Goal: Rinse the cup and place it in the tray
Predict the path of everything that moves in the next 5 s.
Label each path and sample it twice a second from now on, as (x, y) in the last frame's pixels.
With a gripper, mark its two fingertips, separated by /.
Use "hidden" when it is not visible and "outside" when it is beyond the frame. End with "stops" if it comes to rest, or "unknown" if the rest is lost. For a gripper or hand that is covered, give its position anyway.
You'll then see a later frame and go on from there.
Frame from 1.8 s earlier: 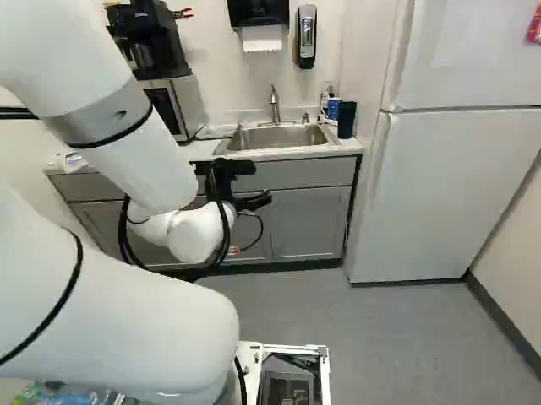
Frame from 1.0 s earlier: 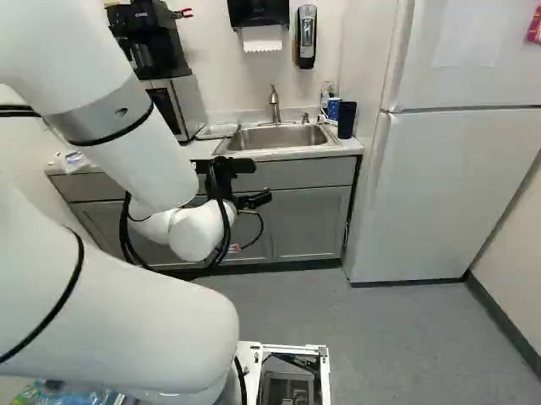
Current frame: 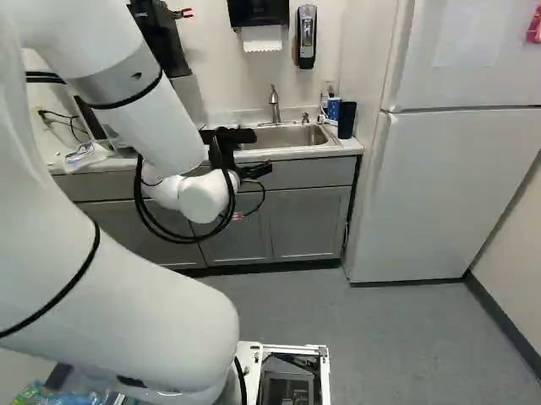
black robot gripper: (225, 168)/(271, 166) (225, 155)/(271, 154) (226, 144)/(272, 142) (226, 135)/(272, 133) (227, 129)/(272, 127) (226, 124)/(272, 122) (225, 118)/(271, 116) (224, 110)/(271, 109) (223, 101)/(270, 100) (223, 92)/(270, 90) (222, 83)/(270, 81)

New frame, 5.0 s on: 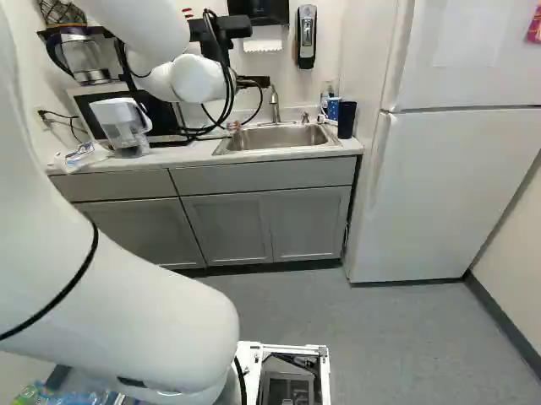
metal faucet handle: (274, 91) (274, 91) (274, 91) (273, 91) (270, 91) (267, 92) (263, 92) (260, 93) (254, 93) (246, 95) (241, 96)
tall dark cup: (347, 120) (347, 120) (347, 120) (347, 120) (347, 121) (346, 123) (346, 125) (346, 128) (343, 130) (337, 131) (333, 132)
black robot gripper: (222, 83)/(270, 81) (221, 75)/(269, 73) (221, 70)/(269, 68) stops

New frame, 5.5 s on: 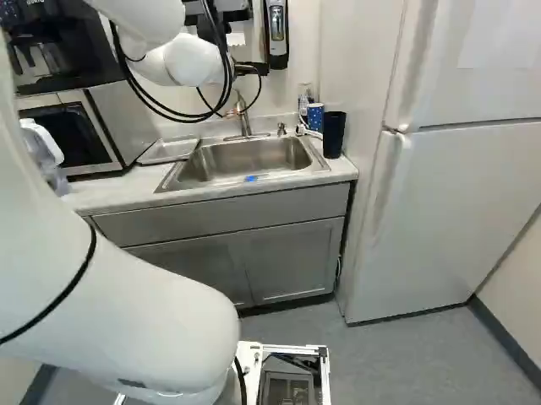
black robot gripper: (221, 70)/(269, 68) (222, 70)/(269, 68) (222, 70)/(269, 68) (223, 70)/(270, 69) (228, 72)/(272, 73) (233, 75)/(275, 78) (235, 80)/(275, 85) (235, 84)/(273, 90) (234, 84)/(272, 89) (233, 83)/(270, 88) (233, 79)/(270, 85)

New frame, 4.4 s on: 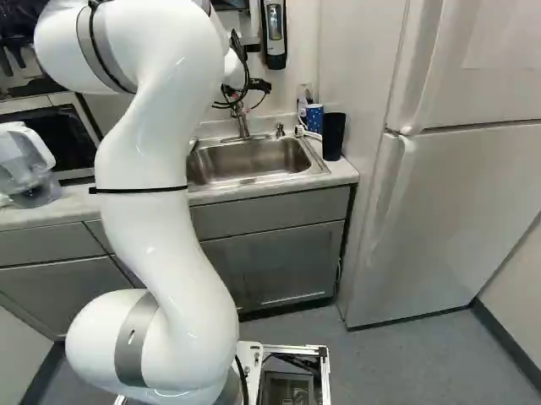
black robot gripper: (233, 84)/(270, 89) (233, 80)/(270, 85) (233, 77)/(270, 82) (230, 79)/(269, 84) (226, 86)/(267, 91) (220, 95)/(266, 99) (218, 104)/(267, 107) (220, 108)/(270, 111) (220, 109)/(272, 112) (225, 109)/(277, 113) (232, 111)/(285, 114)

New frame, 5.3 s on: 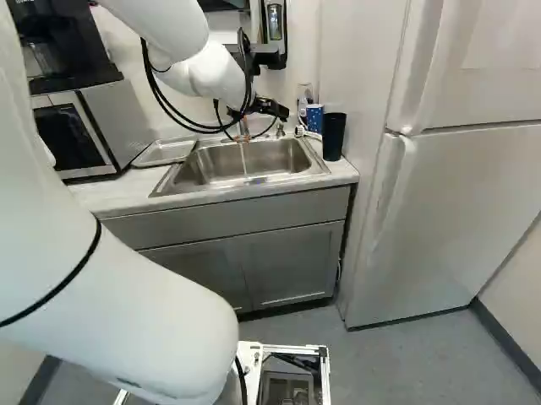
black robot gripper: (235, 114)/(287, 117) (244, 123)/(296, 132) (251, 128)/(300, 143) (257, 128)/(303, 147) (262, 127)/(306, 148) (271, 126)/(314, 148) (279, 127)/(322, 148) (281, 131)/(325, 142) (284, 132)/(329, 139) (294, 131)/(338, 138) (297, 131)/(341, 138)

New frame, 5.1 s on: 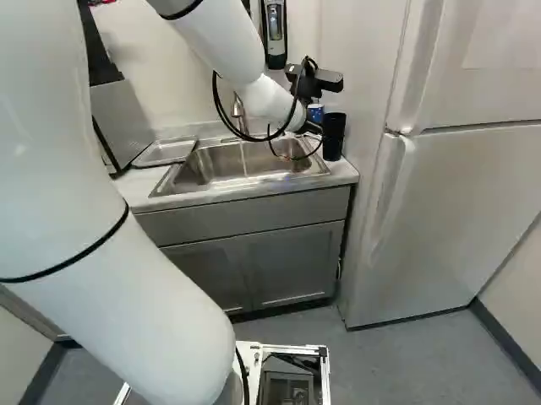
black robot gripper: (297, 131)/(341, 138) (301, 132)/(344, 143) (306, 133)/(345, 149) (311, 131)/(346, 152) (314, 128)/(347, 152) (314, 127)/(347, 150) (314, 129)/(348, 147) (313, 131)/(350, 142) (314, 132)/(350, 140) (319, 133)/(348, 138) (323, 133)/(347, 138)

